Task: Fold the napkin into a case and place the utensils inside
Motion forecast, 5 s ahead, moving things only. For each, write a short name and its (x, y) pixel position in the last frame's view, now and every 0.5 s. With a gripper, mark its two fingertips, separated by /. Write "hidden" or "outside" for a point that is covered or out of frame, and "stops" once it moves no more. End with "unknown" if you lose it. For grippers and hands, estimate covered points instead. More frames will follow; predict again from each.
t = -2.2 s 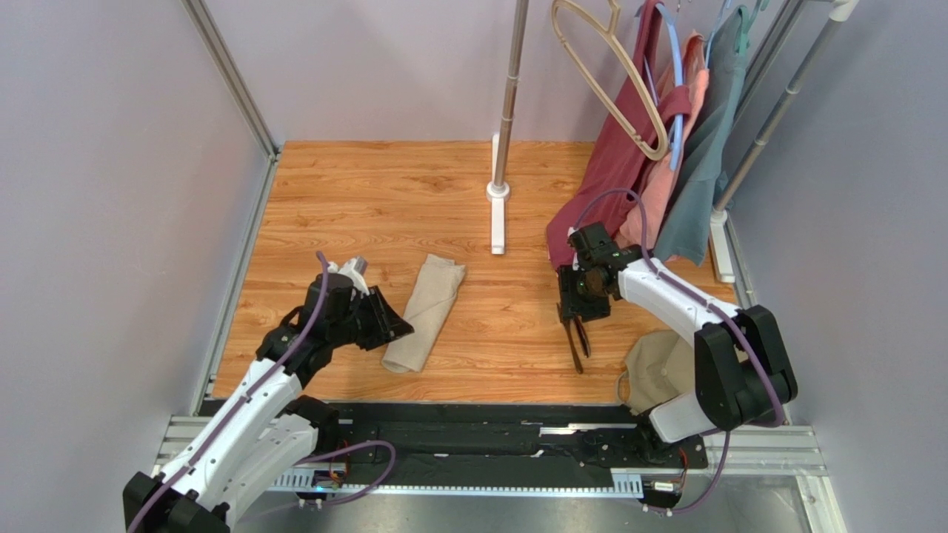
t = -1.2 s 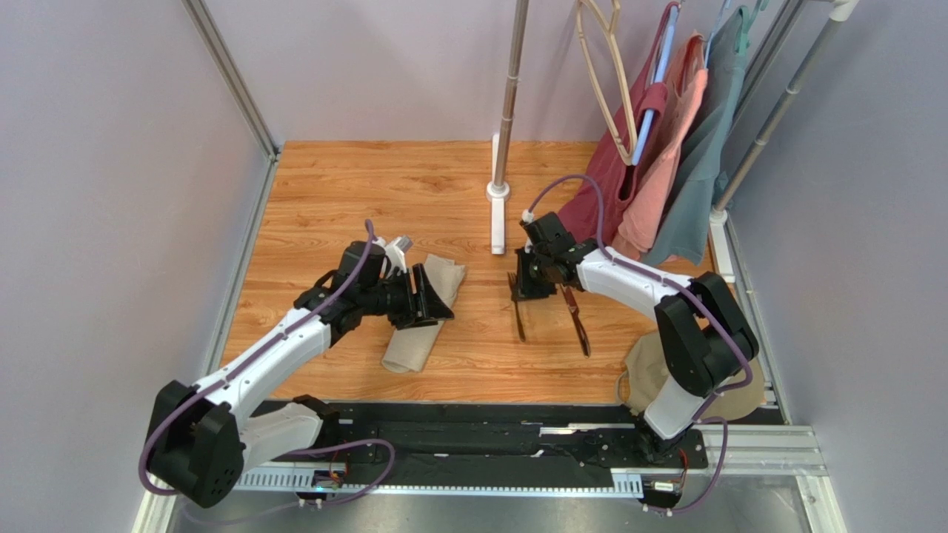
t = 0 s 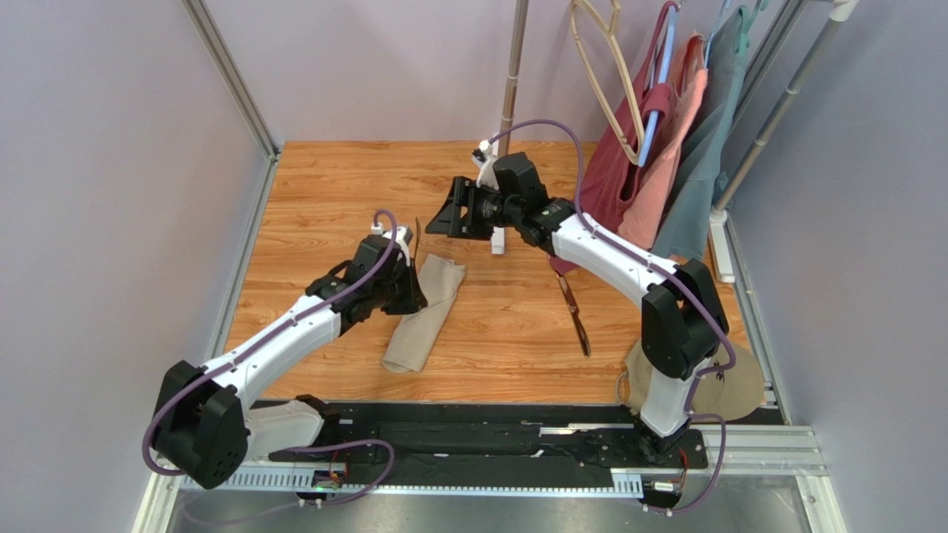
dark wooden fork: (415, 250) (422, 255) (441, 271) (445, 273) (445, 270) (445, 274) (446, 263) (447, 267) (445, 284) (441, 300) (437, 312)
robot's left gripper: (424, 303)/(425, 303) (427, 310)/(428, 310) (439, 313)/(444, 310) (450, 304)/(450, 304) (448, 311)/(448, 311) (440, 314)/(442, 313) (405, 342)/(405, 342) (403, 349)/(403, 349) stops
robot's right gripper: (427, 231)/(446, 234) (416, 246)/(422, 247) (436, 253)/(436, 253) (432, 246)/(440, 247) (445, 244)/(449, 244) (444, 247)/(444, 247) (456, 233)/(456, 233) (457, 239)/(457, 239) (452, 256)/(452, 256) (451, 277)/(451, 277) (449, 287)/(449, 287)

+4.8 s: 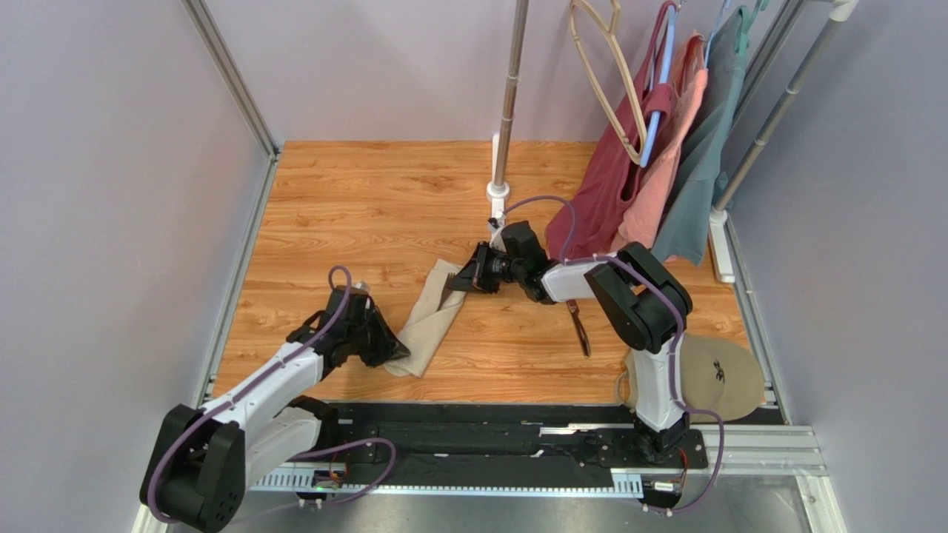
dark wooden knife: (575, 315) (575, 315) (575, 315) (575, 315) (575, 315) (572, 316) (568, 317) (541, 311) (518, 313) (512, 313) (503, 310)
robot's left gripper: (408, 351)/(408, 351) (413, 366)/(413, 366) (416, 365)/(416, 365) (413, 362)/(413, 362) (409, 330)/(416, 326) (454, 338)/(454, 338) (478, 338)/(478, 338) (458, 311)/(461, 310) (503, 327)/(510, 325) (512, 333)/(519, 331) (512, 333)/(512, 333)
robot's right gripper: (449, 285)/(449, 285) (450, 288)/(450, 288) (451, 300)/(451, 300) (451, 308)/(463, 312) (519, 296)/(554, 296) (564, 319)/(587, 318) (562, 319)/(570, 319) (538, 314)/(541, 314) (511, 319)/(513, 320) (509, 315)/(511, 317) (506, 309)/(518, 319)

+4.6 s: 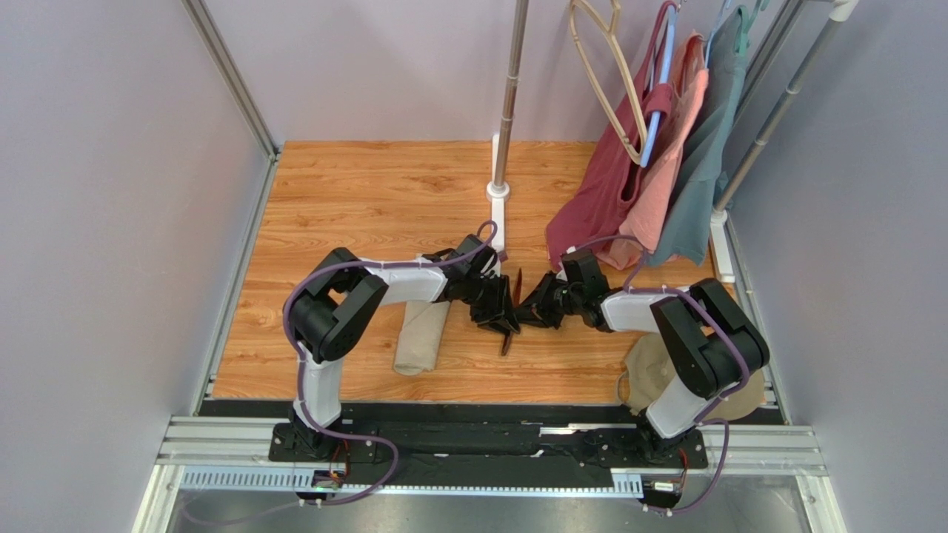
dark wooden knife: (512, 312) (499, 309) (487, 308) (480, 314) (479, 314) (449, 268) (436, 262) (427, 265) (425, 282) (427, 297) (428, 300)
robot's left gripper: (512, 334)/(520, 332) (502, 336)/(502, 336) (486, 330)/(486, 330) (480, 335)/(480, 335) (479, 333)/(479, 333) (422, 329)/(422, 329) (410, 352)/(410, 352) (410, 357)/(410, 357) (411, 356)/(411, 356) (411, 357)/(411, 357) (416, 363)/(416, 363)
robot's right gripper: (509, 315)/(511, 317) (502, 296)/(519, 307) (481, 257)/(504, 263) (484, 276)/(498, 279) (484, 279)/(484, 279) (459, 235)/(461, 236) (438, 214)/(440, 215) (432, 228)/(434, 228) (427, 246)/(429, 246) (429, 262)/(432, 262) (430, 264)/(433, 264)

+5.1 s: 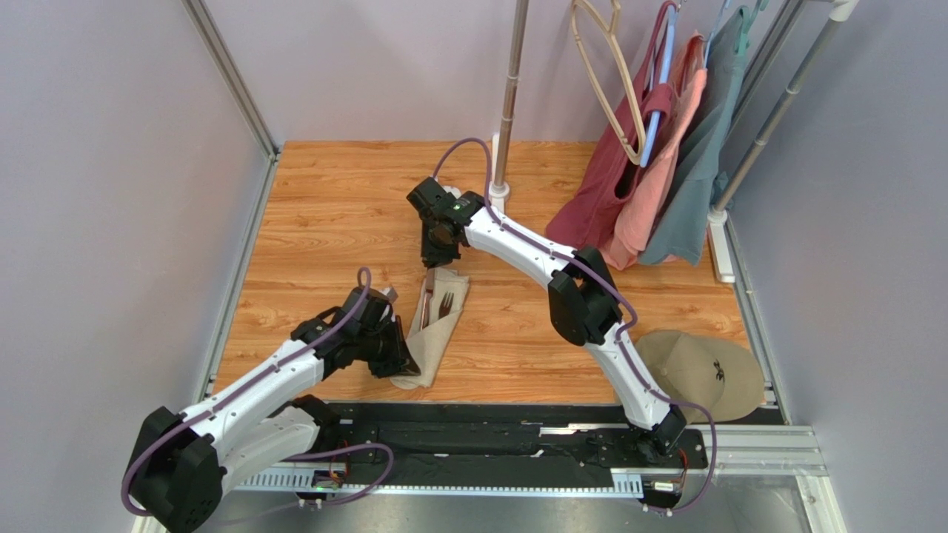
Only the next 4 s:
dark wooden knife: (428, 301) (430, 302) (431, 304) (435, 308) (433, 321) (432, 324) (432, 321) stops
robot's left gripper: (419, 371)/(419, 371) (414, 385)/(414, 385) (424, 389)/(424, 389) (431, 387)/(431, 387) (433, 386)/(433, 386) (433, 386)/(433, 386) (433, 385)/(433, 385) (428, 369)/(428, 369) (421, 314)/(427, 314)
robot's right gripper: (430, 264)/(433, 264) (432, 266)/(434, 266) (434, 268)/(437, 268) (438, 276)/(441, 276) (433, 292)/(436, 292) (434, 295)/(437, 295) (425, 300)/(441, 300) (420, 275)/(458, 274) (486, 283)/(524, 272)

